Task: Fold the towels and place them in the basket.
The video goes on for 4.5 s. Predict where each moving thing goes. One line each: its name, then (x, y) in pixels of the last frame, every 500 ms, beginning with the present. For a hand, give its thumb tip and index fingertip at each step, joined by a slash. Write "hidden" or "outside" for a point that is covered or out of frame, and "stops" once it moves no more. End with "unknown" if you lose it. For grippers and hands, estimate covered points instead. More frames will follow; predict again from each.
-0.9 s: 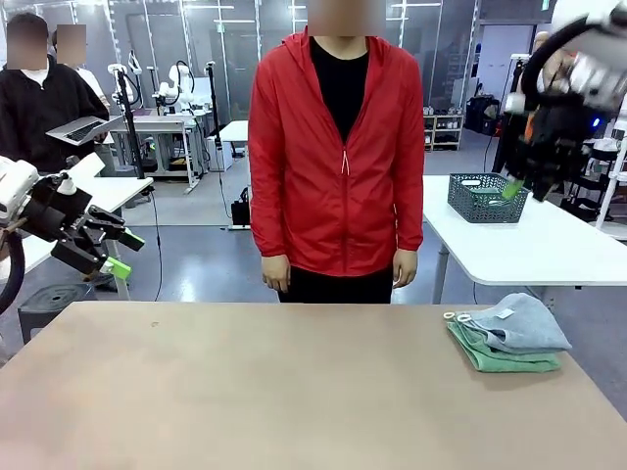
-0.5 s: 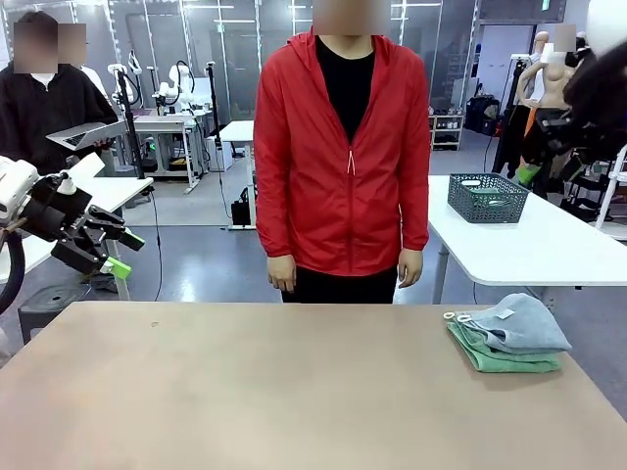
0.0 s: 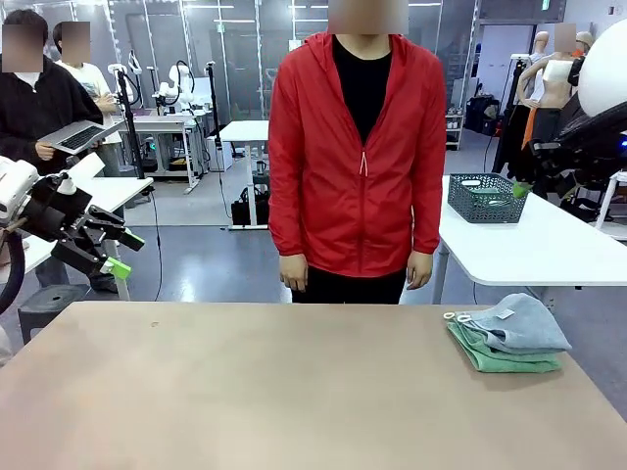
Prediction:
blue towel: (515, 324) (515, 324) (508, 321) (500, 318) (490, 308) (471, 269) (464, 214) (469, 188) (477, 190) (484, 192)
green towel: (503, 347) (503, 347) (503, 347) (503, 347) (499, 336) (481, 281) (474, 221) (477, 196) (483, 198) (488, 200)
hand on the left: (303, 291)/(296, 290) (308, 288)/(300, 287) (307, 281)/(300, 282) (306, 273)/(301, 276) (304, 272)/(300, 277) (297, 295)/(291, 299) (339, 302)/(331, 307) (382, 293)/(371, 299) (402, 279)/(389, 285) (422, 266)/(407, 272)
hand on the right: (409, 283)/(409, 289) (416, 291)/(415, 298) (452, 301)/(462, 307) (488, 312)/(508, 317) (511, 310)/(537, 314) (479, 256)/(496, 260) (467, 196)/(475, 198) (465, 169)/(469, 169) (462, 167)/(466, 166) (458, 165)/(463, 162)

